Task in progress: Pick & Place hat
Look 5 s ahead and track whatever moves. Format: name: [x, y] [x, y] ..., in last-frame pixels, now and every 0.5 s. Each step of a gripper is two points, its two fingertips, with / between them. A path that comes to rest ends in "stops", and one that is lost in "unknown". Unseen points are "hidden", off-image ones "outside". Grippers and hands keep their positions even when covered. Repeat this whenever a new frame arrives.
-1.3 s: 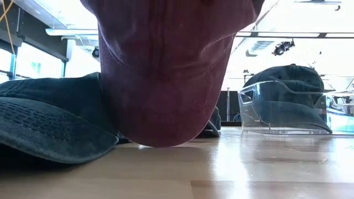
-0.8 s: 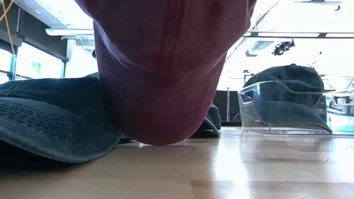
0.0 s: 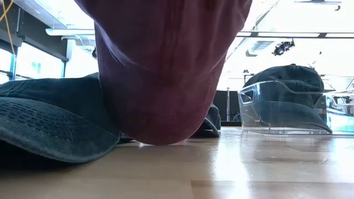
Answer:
maroon baseball cap: [164, 58] [171, 55] [179, 52] [177, 48] [141, 43] [135, 63] [141, 91] [144, 98] stops
robot's left gripper: outside outside outside outside outside [143, 32]/[143, 32] [148, 60]/[148, 60] [147, 68]/[147, 68] [141, 65]/[141, 65] [143, 37]/[142, 33] [103, 47]/[98, 45]
robot's right gripper: outside outside outside outside outside outside [251, 37]/[242, 36] [249, 34]/[241, 33] [252, 35]/[243, 34] [239, 63]/[232, 61] [227, 84]/[223, 86]

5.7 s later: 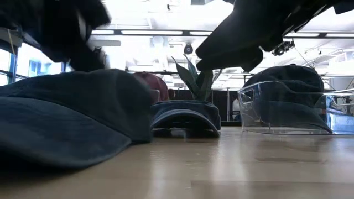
blue denim baseball cap: [73, 117] [75, 118] [77, 120] [110, 90] [185, 67] [250, 79] [298, 92] [340, 124] [344, 128] [345, 127] [344, 123]
robot's left gripper: [121, 71]/[110, 55] [147, 36]/[132, 16] [121, 67]/[116, 68] [134, 29]/[123, 25] outside outside outside [241, 11]/outside [246, 66]/[241, 61] [205, 97]/[200, 100] [202, 100]/[195, 102]
robot's right gripper: [197, 54]/[197, 67] [182, 56]/[188, 72] [141, 107]/[148, 115] [162, 70]/[161, 72] outside outside outside outside outside outside outside/[347, 136]

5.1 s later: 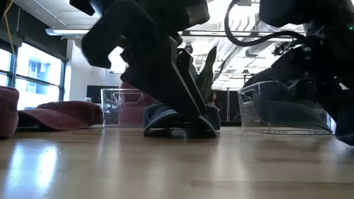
blue denim baseball cap: [344, 123] [299, 125] [295, 112] [291, 99] [284, 98] [273, 101] [273, 112] [280, 116] [291, 129] [301, 128] [304, 124]
robot's left gripper: [202, 100]/[195, 102] [215, 85]/[212, 87] [246, 57]/[246, 56] [237, 123]/[237, 123] [234, 85]/[234, 85] [279, 85]/[279, 84] [216, 72]/[216, 72] [298, 71]/[298, 70] [259, 100]/[259, 100] [234, 89]/[234, 89] [261, 51]/[261, 51]
robot's right gripper: outside [263, 97]/[263, 97] [247, 90]/[246, 90] [261, 49]/[260, 51] [259, 48]/[258, 50] [237, 57]/[236, 58] [259, 30]/[252, 42] [283, 20]/[277, 30] [319, 72]/[319, 72] outside outside

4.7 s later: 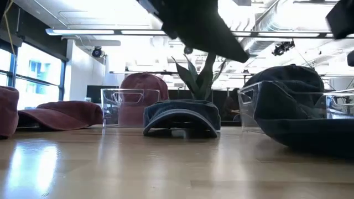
blue denim baseball cap: [304, 124] [304, 124] [306, 127] [306, 127] [301, 121] [299, 119] [295, 107] [288, 89] [283, 79] [288, 104] [298, 114]
robot's left gripper: [243, 52]/[243, 51] [293, 29]/[293, 29] [326, 61]/[327, 61] [260, 104]/[260, 104] [335, 57]/[335, 57] [315, 82]/[301, 103] [326, 108]/[318, 139] [268, 101]/[254, 107] [266, 68]/[261, 68] [340, 77]/[349, 52] [319, 108]/[337, 104]

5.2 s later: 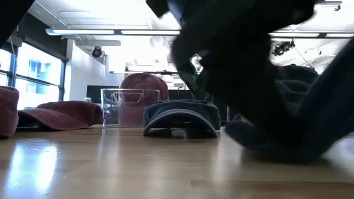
blue denim baseball cap: [304, 113] [299, 99] [296, 99] [296, 108] [296, 116] [294, 112] [296, 112] [288, 78] [241, 93] [276, 91] [272, 99]
robot's left gripper: [281, 118]/[280, 123] [242, 88]/[231, 89] [268, 108]/[273, 123] [265, 124]/[264, 128] [253, 87]/[253, 87] [250, 82]/[250, 82] [250, 80]/[250, 80] outside outside outside [255, 50]/[248, 42]

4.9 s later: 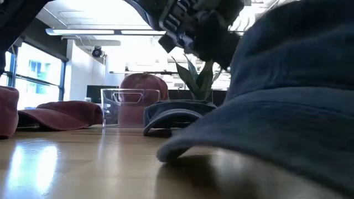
blue denim baseball cap: [274, 101] [265, 94] [265, 97] [269, 97] [273, 97] [277, 99] [281, 101] [287, 98] [294, 90] [289, 91] [290, 89]
robot's left gripper: [252, 43]/[248, 39] [238, 49]/[232, 40] [195, 28]/[185, 21] [206, 8]/outside outside [269, 13]/[264, 3] [311, 40]/[288, 8] [308, 51]/[278, 13] [290, 17]/outside [302, 40]/[292, 25] [294, 31]/outside
robot's right gripper: outside outside outside/[331, 87] outside/[336, 10] outside outside outside outside outside outside outside

